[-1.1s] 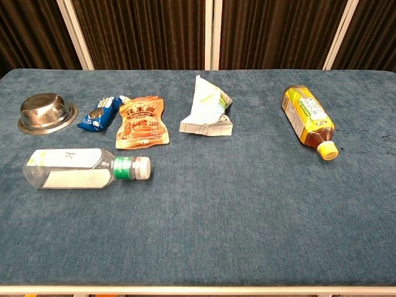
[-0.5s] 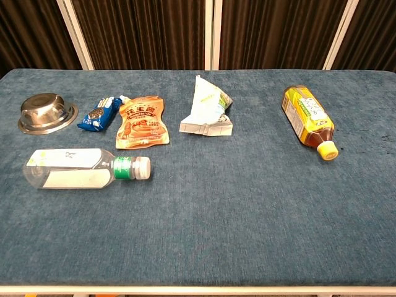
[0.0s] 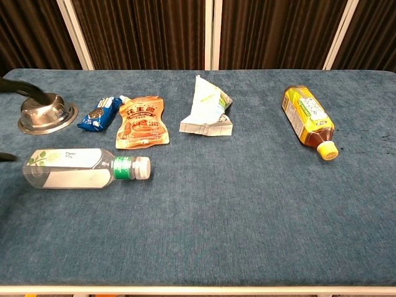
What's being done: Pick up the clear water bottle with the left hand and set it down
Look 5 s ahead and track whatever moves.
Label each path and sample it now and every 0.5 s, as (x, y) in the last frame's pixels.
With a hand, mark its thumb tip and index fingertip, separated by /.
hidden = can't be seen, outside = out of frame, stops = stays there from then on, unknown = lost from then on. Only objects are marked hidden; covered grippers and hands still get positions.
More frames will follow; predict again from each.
clear plastic water bottle with green neck label: (84, 168) (84, 168) (86, 164) (112, 138) (183, 101) (189, 88) (191, 85) (194, 87) (195, 91) (193, 92) (197, 88)
white bottle cap: (144, 168) (144, 168) (148, 160) (181, 118) (260, 58) (272, 34) (274, 29) (276, 34) (278, 41) (275, 42) (282, 37)
left robot hand: (17, 158)/(49, 103) (65, 186)/(94, 141) (82, 178)/(92, 146) (111, 151)/(113, 116) (172, 120)/(174, 73) (180, 108)/(182, 61) (182, 105)/(184, 57) (182, 107)/(185, 60) (183, 110)/(186, 62) (183, 111)/(185, 64) (185, 108)/(189, 61)
right robot hand: outside outside outside outside (368, 72)/(314, 17) (334, 67)/(285, 18) (321, 78)/(276, 24) (317, 81)/(270, 24) (314, 81)/(261, 25) (313, 80)/(257, 27) (319, 76)/(275, 23)

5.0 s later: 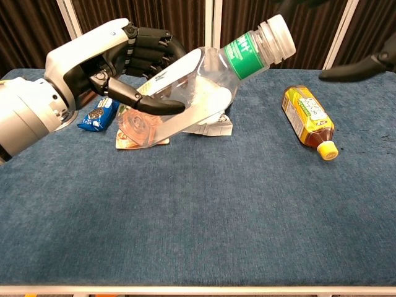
clear plastic water bottle with green neck label: (197, 88) (197, 92) (196, 97) (195, 91) (195, 78) (195, 78) (195, 79) (188, 82) (161, 108) (128, 156) (135, 158)
white bottle cap: (282, 37) (281, 41) (282, 51) (281, 41) (281, 18) (282, 18) (282, 19) (289, 11) (324, 17) (321, 88) (301, 129)
left robot hand: (185, 108)/(189, 61) (185, 111)/(188, 63) (184, 114)/(187, 67) (184, 109)/(186, 63) (183, 98)/(184, 50) (183, 98)/(184, 50) (183, 99)/(184, 52) (176, 101)/(177, 55) (152, 124)/(155, 82) (120, 164)/(129, 132) (107, 145)/(126, 101)
right robot hand: (319, 76)/(275, 23) (324, 84)/(278, 27) (321, 88)/(269, 32) (317, 76)/(265, 25) (304, 42)/(266, 0) (293, 34)/(267, 0) (291, 34)/(268, 0) (298, 23)/(277, 0) (334, 22)/(310, 12) (332, 100)/(310, 74) (311, 139)/(291, 119)

